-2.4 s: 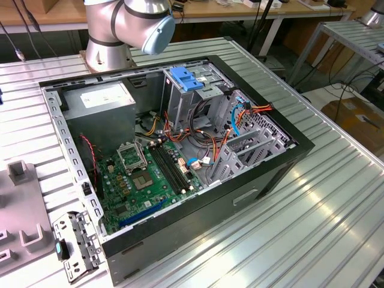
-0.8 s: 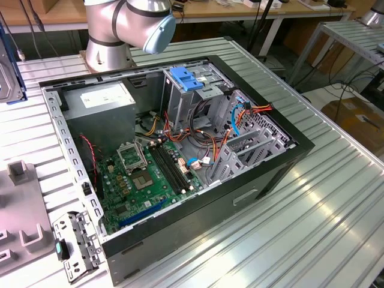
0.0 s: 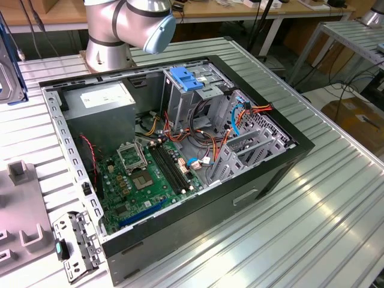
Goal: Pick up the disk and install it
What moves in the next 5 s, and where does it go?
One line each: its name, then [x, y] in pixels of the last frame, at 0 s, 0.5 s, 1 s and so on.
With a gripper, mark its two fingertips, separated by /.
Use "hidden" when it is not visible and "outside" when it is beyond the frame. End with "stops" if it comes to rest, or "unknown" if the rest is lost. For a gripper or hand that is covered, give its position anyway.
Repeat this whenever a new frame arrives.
hard disk in blue caddy: [0, 57] [0, 58] [0, 58] [1, 59] [8, 58] [15, 56] [23, 55] [35, 54] [43, 54] [51, 55] [59, 54]
gripper: outside outside outside outside outside outside outside outside [6, 28]/[10, 40] [11, 30]/[15, 43] [18, 32]/[22, 44]

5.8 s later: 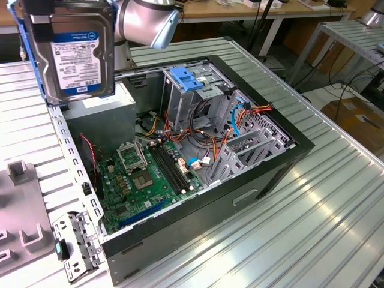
hard disk in blue caddy: [73, 54] [88, 53] [100, 52] [109, 52] [116, 52] [123, 53] [130, 54] [136, 55] [137, 55] stops
gripper: [42, 30]/[47, 42] [57, 29]/[62, 40] [73, 28]/[79, 39] [83, 29]/[89, 40] [91, 30]/[97, 41] [98, 30]/[105, 41] [106, 32]/[113, 42] [112, 33]/[119, 44] stops

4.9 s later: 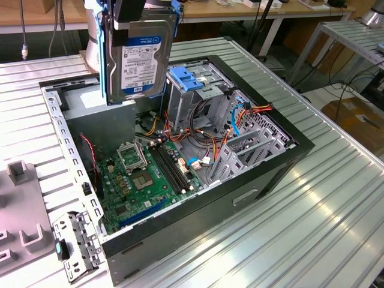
hard disk in blue caddy: [139, 56] [140, 58] [141, 59] [142, 60] [142, 61] [142, 61] [144, 63] [147, 66] [150, 69] [154, 72] [158, 74]
gripper: [113, 34]/[120, 45] [114, 35]/[122, 46] [115, 37]/[123, 48] [116, 38]/[123, 49] [116, 38]/[124, 49] [116, 38]/[124, 49] [118, 40]/[125, 51] [121, 44]/[129, 55] [124, 48]/[132, 60] [129, 52]/[137, 64] [136, 52]/[144, 64]

